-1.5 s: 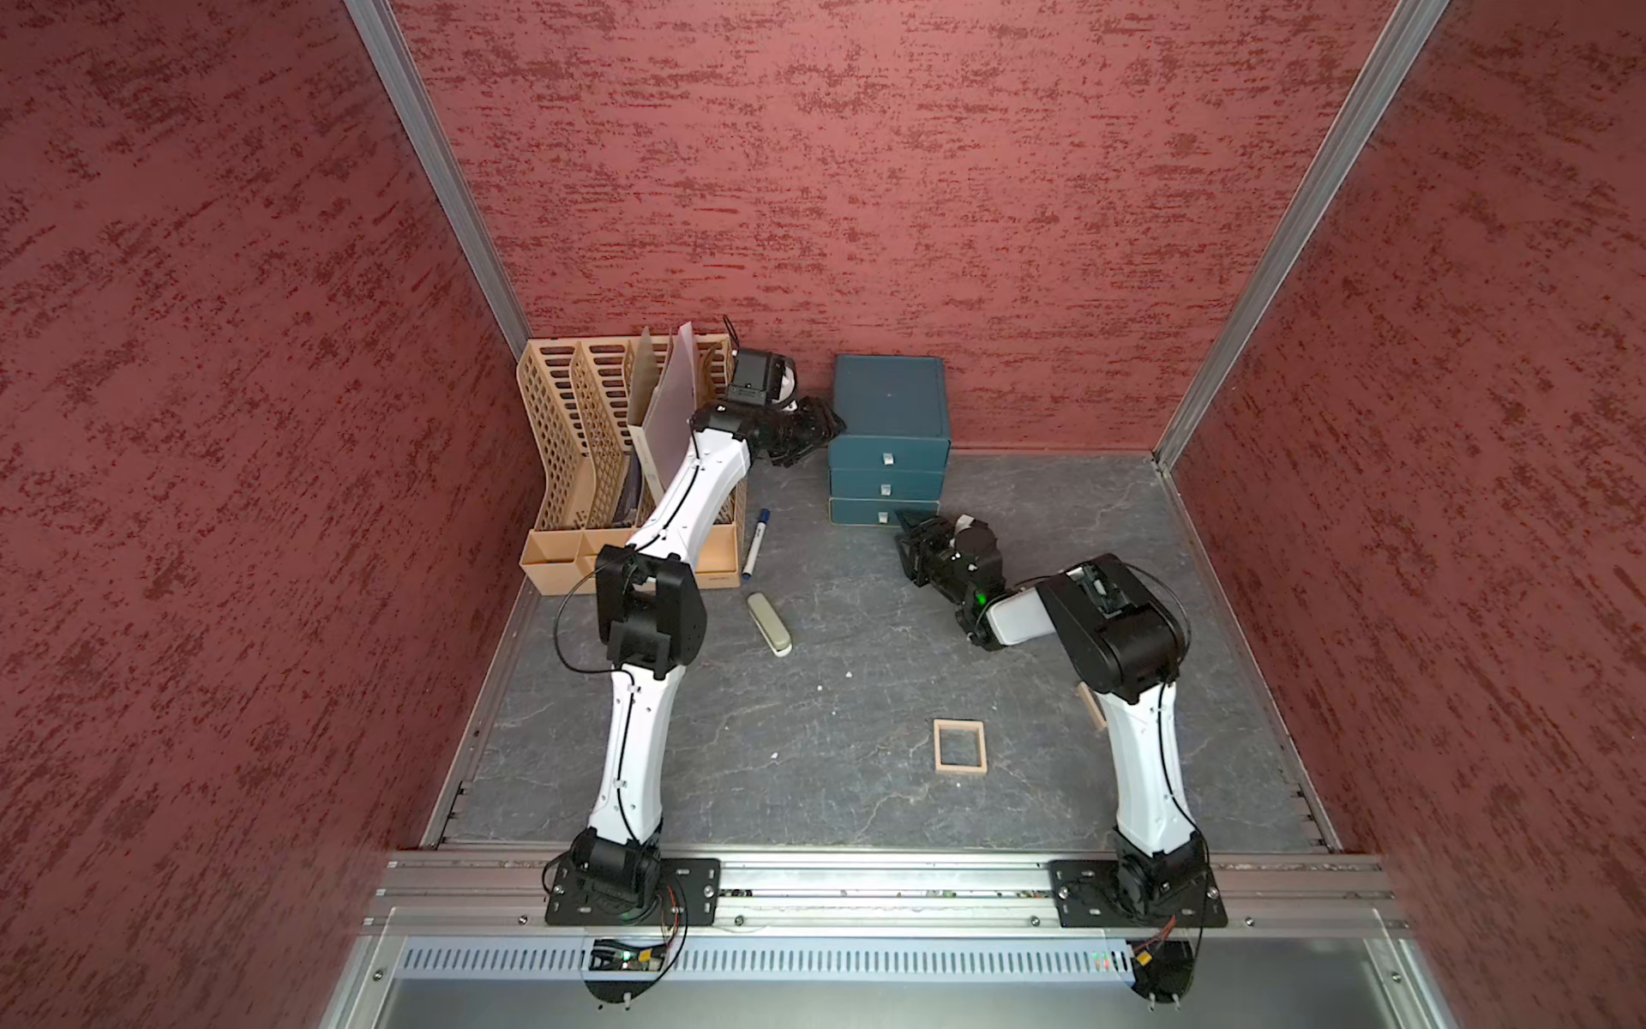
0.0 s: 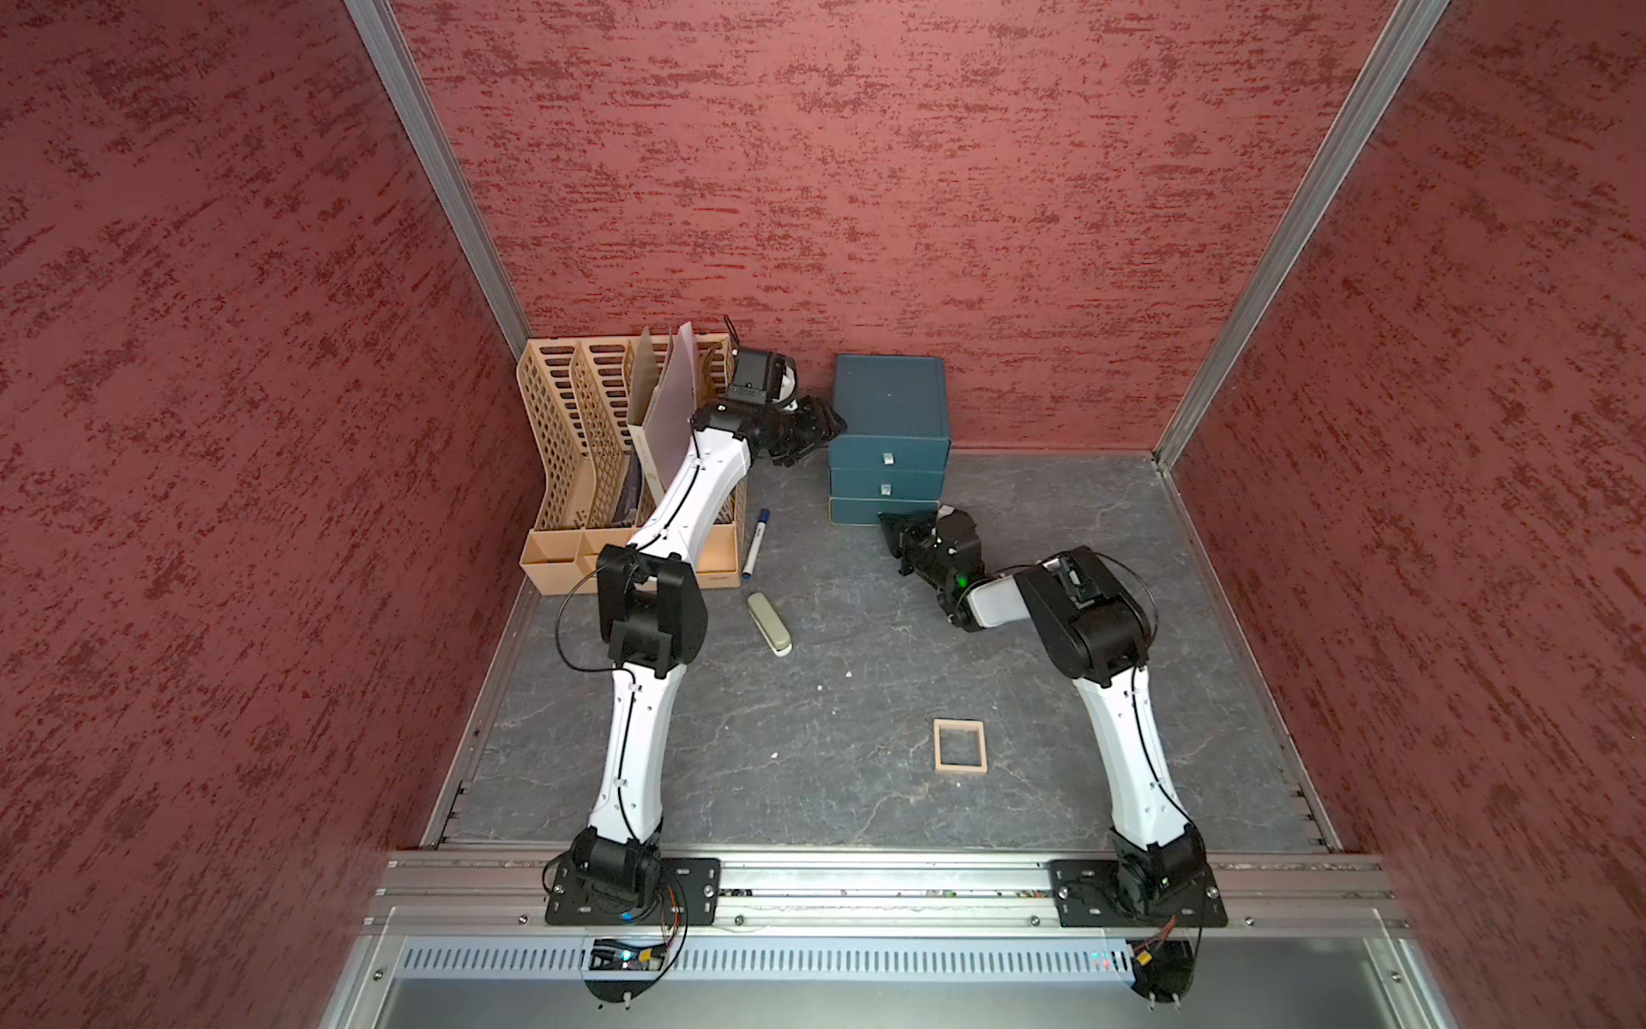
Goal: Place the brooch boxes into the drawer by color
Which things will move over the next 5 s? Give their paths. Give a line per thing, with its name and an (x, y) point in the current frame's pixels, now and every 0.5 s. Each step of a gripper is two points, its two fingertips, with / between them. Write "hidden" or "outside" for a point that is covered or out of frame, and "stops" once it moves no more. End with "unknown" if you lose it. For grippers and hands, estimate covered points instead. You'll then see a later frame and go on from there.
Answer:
teal drawer: (887, 478) (886, 493) (885, 508) (884, 523) (883, 537) (885, 551) stops
robot's left gripper: (817, 443)/(844, 425) (817, 443)/(844, 425) (817, 443)/(845, 425) (818, 443)/(845, 425) (818, 442)/(845, 425) (818, 442)/(845, 425) (813, 446)/(846, 422) (811, 424)/(847, 396) (791, 453)/(833, 418) (772, 549)/(826, 524) (768, 628)/(826, 609)
robot's right gripper: (887, 513)/(887, 514) (886, 524)/(886, 525) (885, 546)/(885, 547) (887, 569)/(887, 570) (880, 586)/(880, 587) (885, 596)/(885, 597) (886, 574)/(886, 604) (899, 569)/(905, 612) (914, 589)/(958, 624) (940, 687)/(1004, 699) (928, 731)/(994, 734)

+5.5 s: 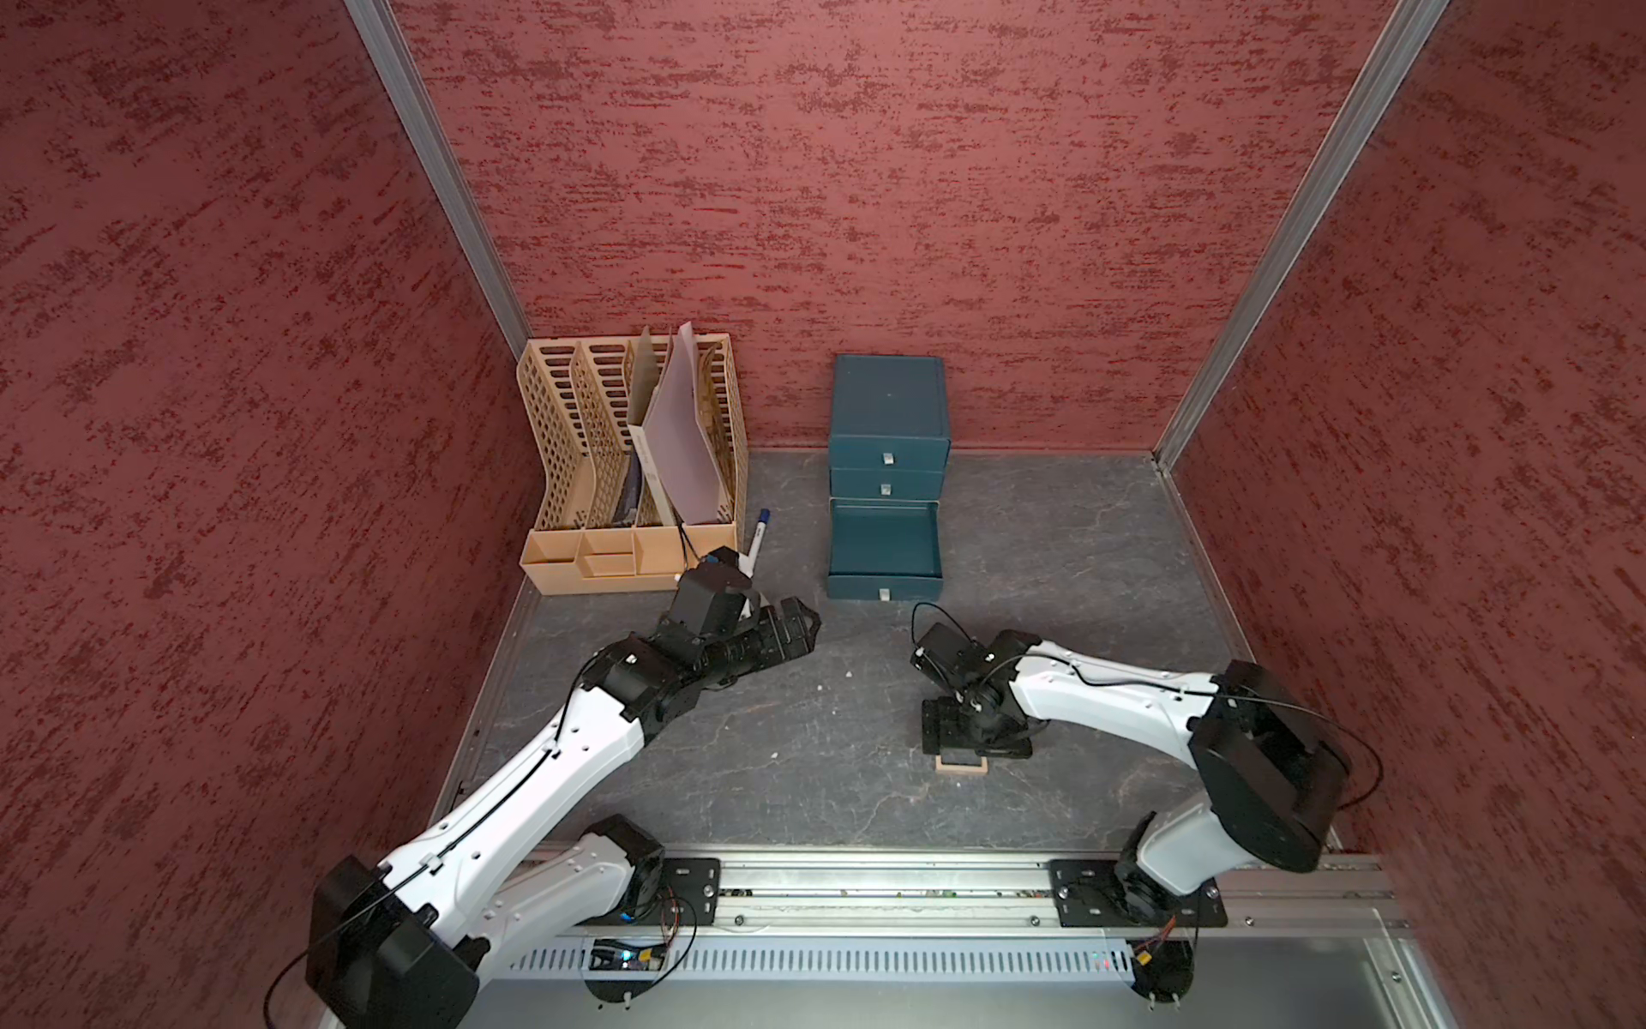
peach square brooch box: (959, 746) (967, 749) (964, 725) (957, 697) (916, 623) (908, 573) (893, 544) (874, 531) (864, 541) stops
robot's right gripper: (934, 749)/(997, 752) (941, 751)/(990, 753) (937, 730)/(987, 730) (928, 703)/(978, 702) (893, 622)/(941, 620) (890, 565)/(935, 563) (882, 544)/(925, 543) (855, 528)/(897, 530) (846, 536)/(886, 540) (843, 543)/(883, 548) (845, 549)/(884, 556)

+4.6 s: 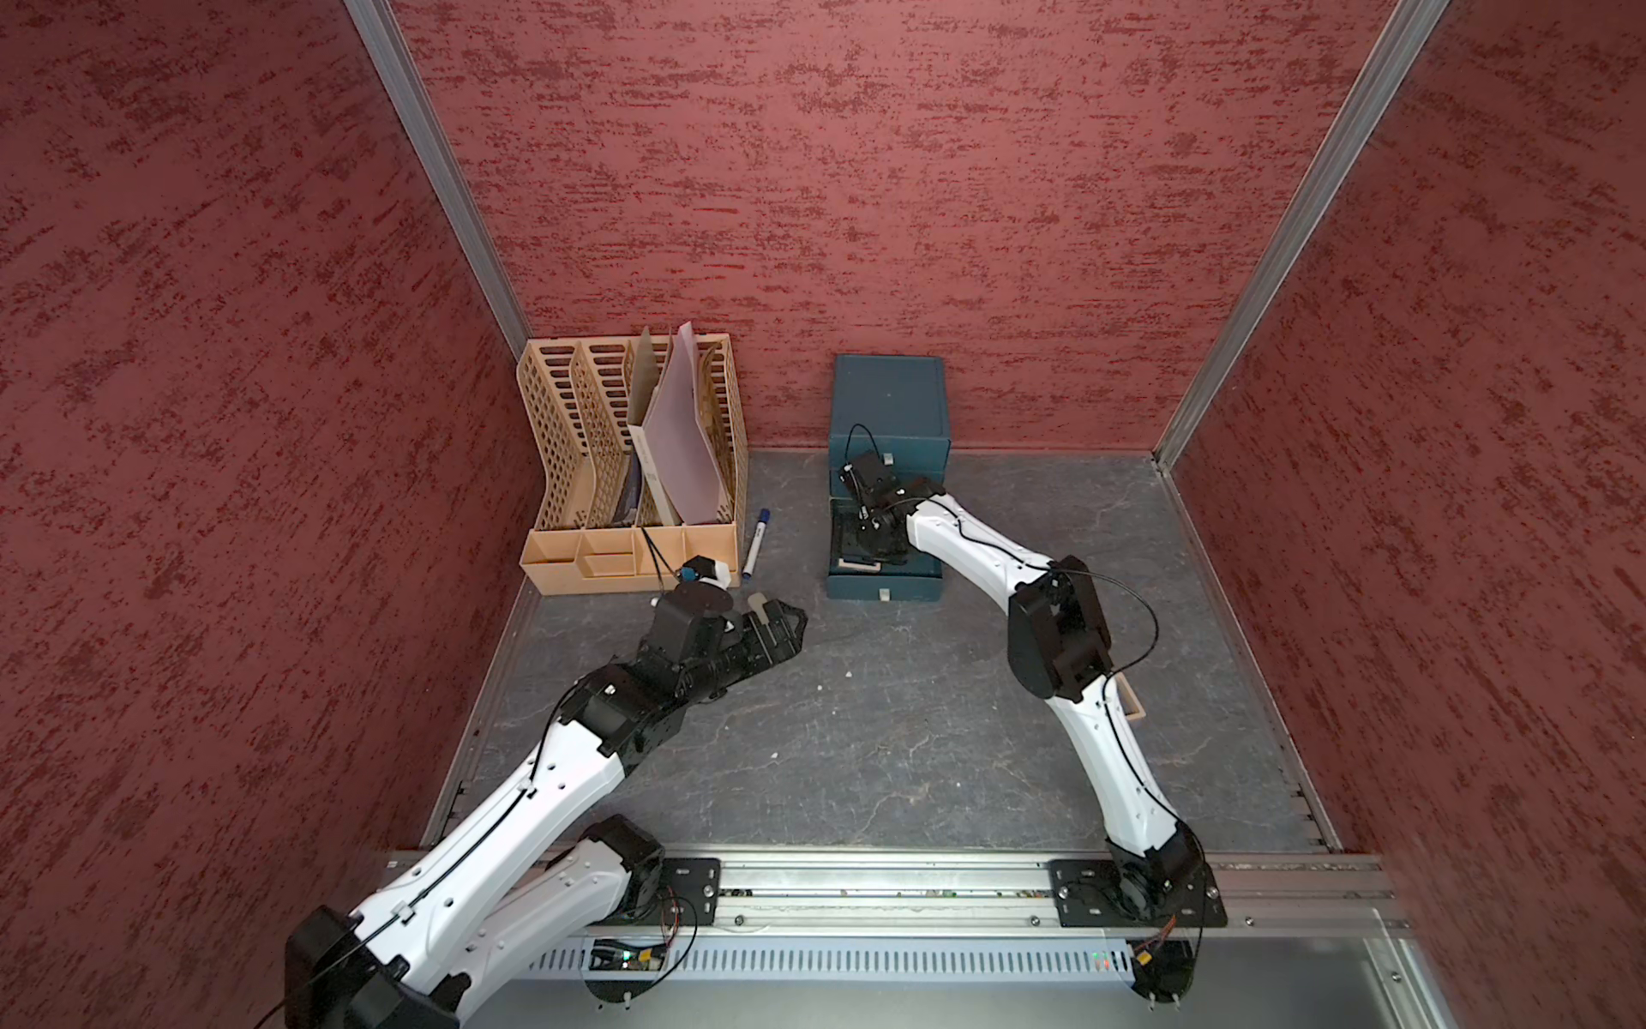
robot's right gripper: (844, 545)/(883, 550) (844, 549)/(883, 556) (844, 550)/(883, 557) (843, 551)/(885, 559) (843, 551)/(886, 559) (870, 513)/(917, 523) (961, 570)/(1015, 588) (1079, 625)/(1130, 674) (1108, 653)/(1142, 715) (1104, 661)/(1133, 723) (1095, 655)/(1126, 714)

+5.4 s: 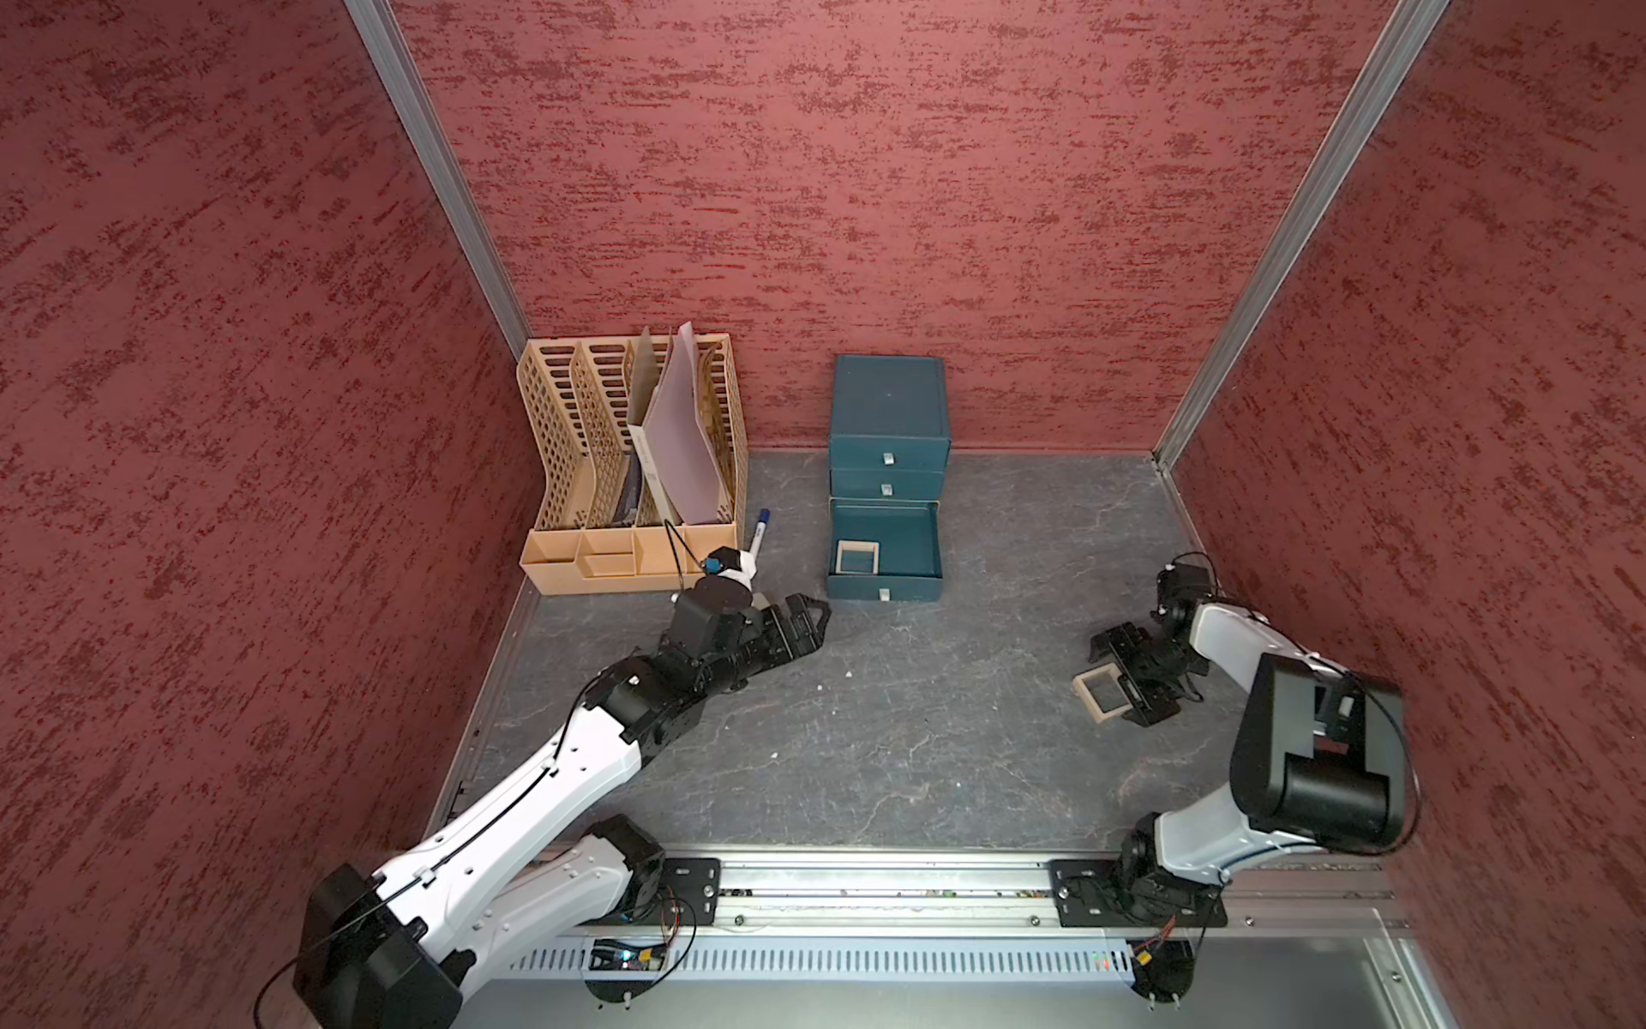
peach square brooch box: (1103, 692) (1103, 692) (1100, 685) (1079, 645) (1023, 594) (965, 560) (935, 548) (920, 543) (912, 552) stops
robot's left gripper: (776, 632)/(829, 611) (776, 632)/(829, 610) (776, 632)/(829, 611) (777, 633)/(830, 612) (765, 629)/(814, 600) (765, 625)/(813, 593) (765, 617)/(813, 584) (757, 618)/(805, 584) (742, 604)/(790, 571) stops
robot's right gripper: (1093, 662)/(1124, 715) (1092, 667)/(1122, 714) (1088, 669)/(1116, 710) (1067, 626)/(1104, 660) (1009, 571)/(1053, 591) (941, 547)/(986, 556) (915, 536)/(958, 542) (901, 535)/(943, 539) (893, 544)/(935, 545) stops

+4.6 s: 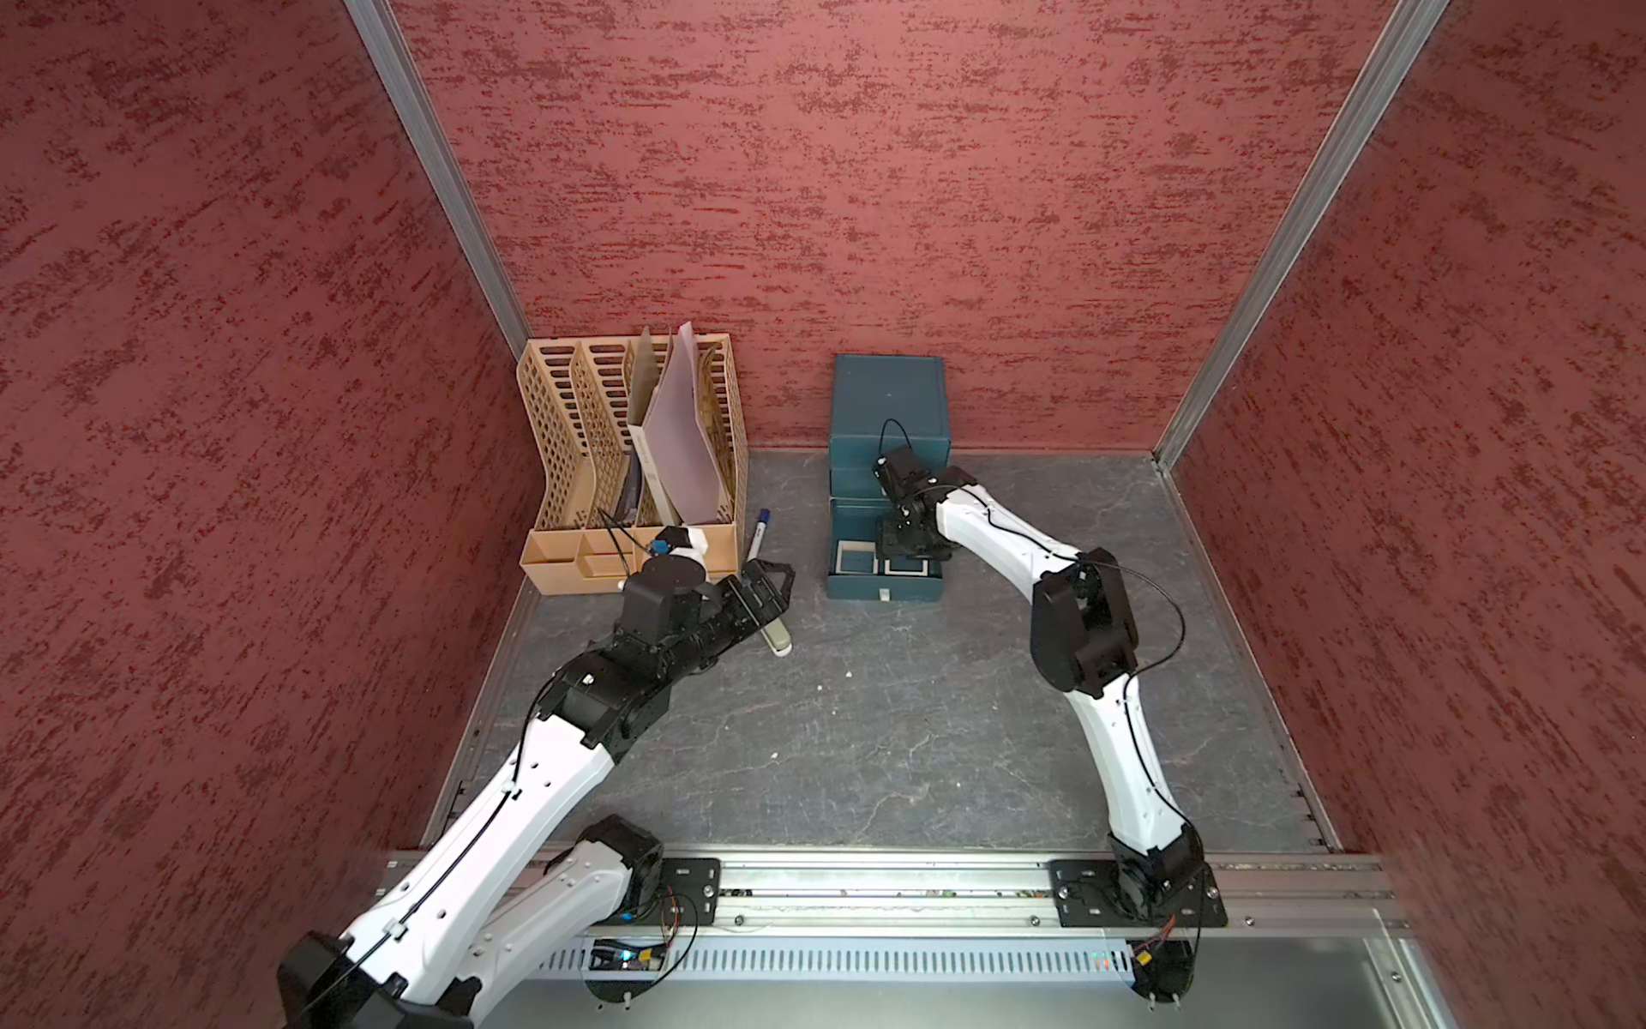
robot's left gripper: (745, 605)/(792, 572) (749, 607)/(796, 574) (750, 608)/(798, 575) (752, 609)/(800, 576) (753, 608)/(802, 575) (768, 534)/(810, 499) (793, 462)/(832, 431) (801, 447)/(838, 420) stops
robot's right gripper: (888, 550)/(929, 550) (888, 555)/(928, 555) (888, 555)/(927, 555) (886, 555)/(929, 556) (885, 545)/(931, 547) (896, 496)/(931, 505) (906, 562)/(932, 578) (905, 597)/(922, 616) (899, 611)/(912, 630) (891, 610)/(899, 630) (888, 612)/(892, 630)

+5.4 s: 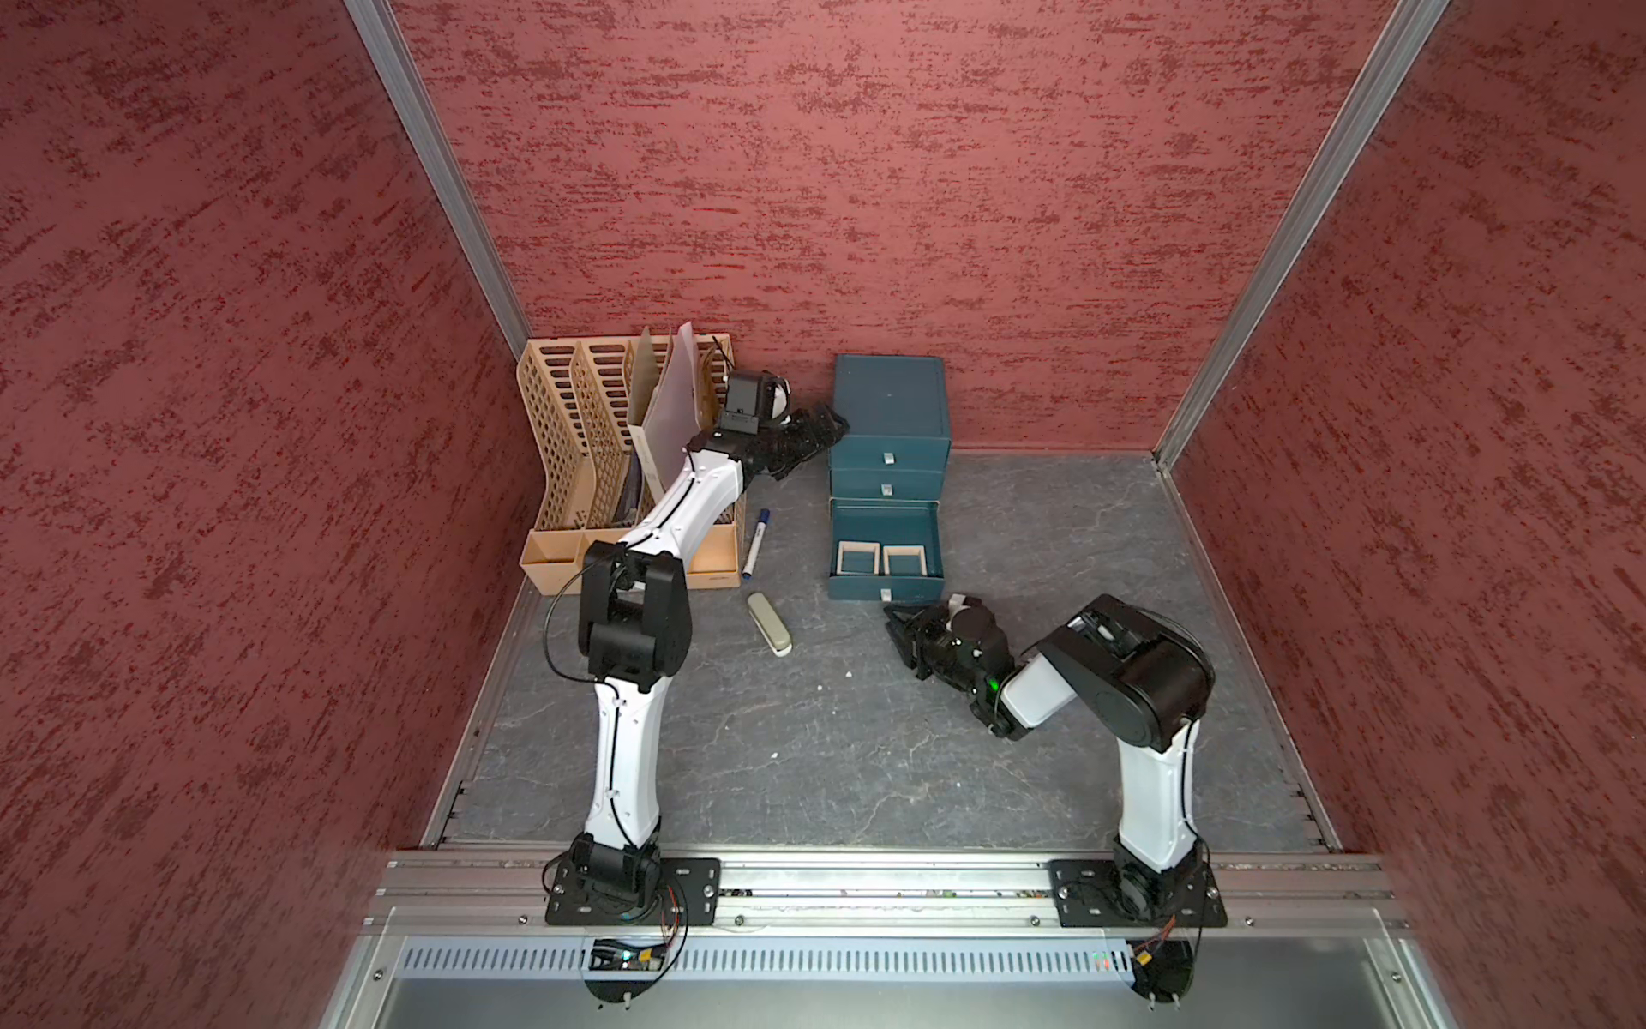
teal drawer: (885, 551) (885, 551) (886, 543) (887, 536) (887, 519) (885, 502) (885, 493) (885, 486) stops
peach square brooch box: (856, 558) (856, 558) (858, 552) (859, 545) (859, 529) (859, 515) (859, 507) hidden hidden hidden hidden
peach square brooch box: (903, 561) (903, 561) (904, 554) (905, 548) (905, 532) (902, 518) (900, 509) hidden hidden hidden hidden
robot's right gripper: (888, 608)/(889, 623) (886, 590)/(886, 602) (888, 592)/(888, 594) (887, 582)/(887, 584) (890, 554)/(890, 556) (888, 540)/(888, 541) (886, 531)/(886, 532) (886, 521)/(886, 522) (886, 518)/(886, 519) (886, 514)/(885, 520) (893, 520)/(890, 544)

